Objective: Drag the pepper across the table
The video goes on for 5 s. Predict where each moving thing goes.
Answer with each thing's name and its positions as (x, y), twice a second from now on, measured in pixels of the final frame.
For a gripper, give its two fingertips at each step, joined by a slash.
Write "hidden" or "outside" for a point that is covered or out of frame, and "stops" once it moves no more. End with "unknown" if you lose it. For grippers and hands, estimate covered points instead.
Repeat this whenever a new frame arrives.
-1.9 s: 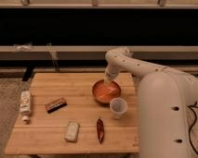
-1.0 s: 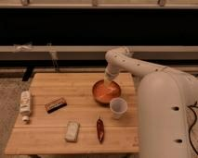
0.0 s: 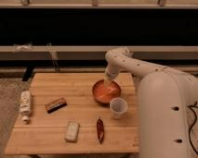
translucent plastic cup: (118, 108) (118, 108) (118, 108) (118, 108) (118, 108) (118, 108) (118, 108) (121, 110) (123, 112) hidden hidden
robot's right gripper: (111, 81)/(105, 89) (111, 81)/(105, 89) (111, 82)/(104, 91) (106, 93)/(99, 103) (101, 103)/(95, 115) (102, 102)/(93, 120) (102, 102)/(93, 118) (107, 105)/(96, 121) (108, 107)/(97, 123) (109, 103)/(97, 121) (108, 105)/(97, 125)

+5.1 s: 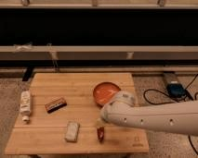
robot's right gripper: (108, 107)/(97, 127) (105, 111)/(94, 130) (101, 109)/(91, 127) (104, 111)/(93, 127) (104, 116)/(97, 125) (104, 119)/(103, 121) (105, 115)/(101, 124) (104, 115)/(97, 136) (102, 117)/(96, 140) (98, 118)/(94, 142) (95, 124)/(93, 138)

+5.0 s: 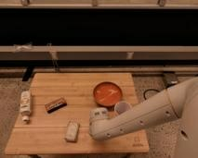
dark red pepper: hidden hidden (103, 130) hidden hidden hidden (106, 122) (106, 122) (106, 121) (106, 121) (102, 118)
robot's right gripper: (95, 124)/(93, 138) (94, 126)/(93, 133) (93, 123)/(91, 129) (93, 117)/(91, 130) (96, 112)/(92, 135) (97, 110)/(93, 132) (98, 108)/(94, 129) (98, 111)/(95, 127) (98, 117)/(97, 122) (97, 117)/(97, 119) (94, 115)/(93, 116)

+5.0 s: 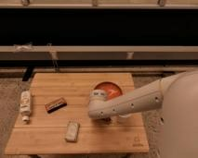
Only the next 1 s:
dark red pepper: (102, 118) (96, 115) (90, 111)
robot's right gripper: (94, 115)/(93, 116) (88, 112)/(88, 113) (83, 109)/(83, 111)

